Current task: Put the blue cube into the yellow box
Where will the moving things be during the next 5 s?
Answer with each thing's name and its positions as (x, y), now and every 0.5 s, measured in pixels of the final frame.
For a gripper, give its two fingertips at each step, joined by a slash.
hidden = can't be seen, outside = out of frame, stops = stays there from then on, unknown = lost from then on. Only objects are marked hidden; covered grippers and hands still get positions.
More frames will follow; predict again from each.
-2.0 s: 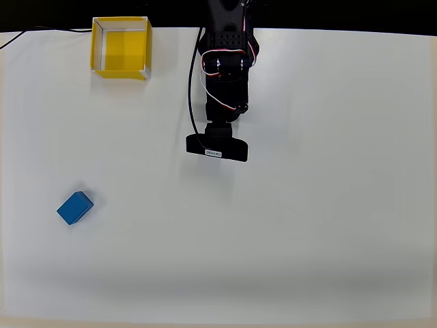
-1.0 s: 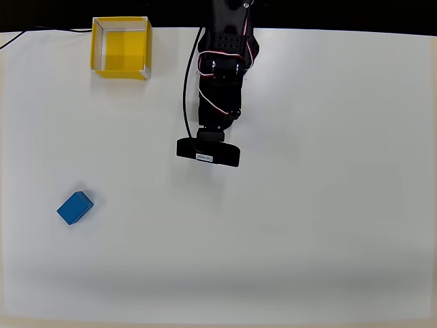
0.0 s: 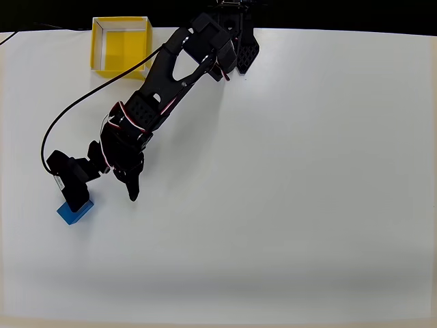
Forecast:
blue cube: (75, 208) (75, 208) (75, 208) (75, 208) (74, 207) (73, 207) (72, 207) (72, 207) (71, 207) (71, 205) (70, 197)
gripper: (107, 175)/(129, 200) (87, 181)/(111, 212) (74, 183)/(97, 215) (68, 190)/(90, 221) (69, 194)/(85, 216) (71, 196)/(85, 214) (66, 199)/(81, 217) (59, 204)/(73, 221) (64, 202)/(77, 217) (63, 202)/(75, 215) (65, 195)/(78, 209)

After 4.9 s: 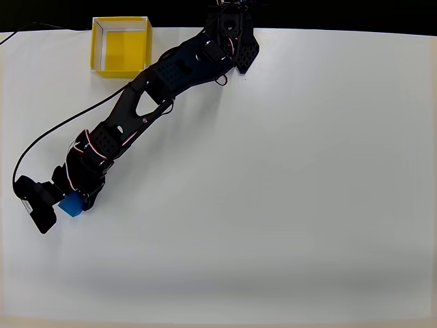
blue cube: (74, 201) (54, 182) (49, 64) (78, 56) (108, 49) (119, 50) (126, 49) (128, 49) hidden (128, 49) (128, 49)
gripper: (69, 196)/(81, 209) (43, 175)/(56, 192) (44, 54)/(48, 75) (94, 28)/(94, 47) (114, 37)/(114, 55) (123, 42)/(124, 60) (120, 35)/(120, 68) (113, 25)/(114, 61) (96, 52)/(105, 89) (152, 141)/(171, 152) (208, 151)/(208, 151)

